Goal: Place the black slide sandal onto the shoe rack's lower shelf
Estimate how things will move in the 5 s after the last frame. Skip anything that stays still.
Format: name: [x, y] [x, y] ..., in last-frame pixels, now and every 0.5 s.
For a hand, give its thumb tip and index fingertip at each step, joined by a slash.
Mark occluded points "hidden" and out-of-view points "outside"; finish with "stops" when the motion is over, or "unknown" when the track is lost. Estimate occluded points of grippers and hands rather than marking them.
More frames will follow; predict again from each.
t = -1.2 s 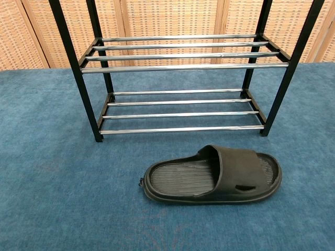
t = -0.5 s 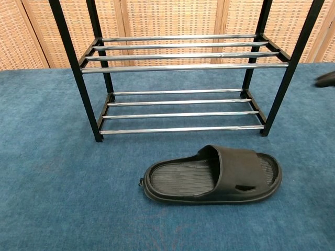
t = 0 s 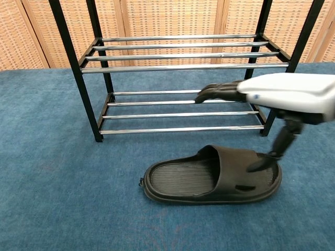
black slide sandal: [212, 177] [212, 177] [212, 177] [212, 177] [212, 177] [212, 176] [198, 165] [180, 152] [187, 139] [190, 128] [193, 117]
five-fingered robot hand: [248, 170]/[195, 102] [192, 195]/[148, 134] [183, 211]/[146, 155] [203, 210]/[168, 159] [206, 210]/[173, 160] [208, 206]/[175, 159] [206, 195]/[157, 159] [203, 181]/[136, 159] [208, 163]/[148, 155] [210, 149]/[155, 145] [212, 138]/[159, 134]

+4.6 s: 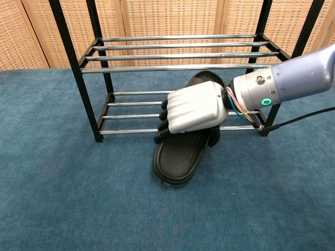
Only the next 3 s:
black slide sandal: [191, 125] [193, 115] [195, 105] [187, 110] [186, 112] stops
five-fingered robot hand: [210, 146]/[156, 143] [212, 135]/[160, 132] [213, 126]/[162, 123] [211, 120]/[159, 117] [215, 123]/[160, 116] [235, 137]/[175, 113] [300, 145]/[251, 100]

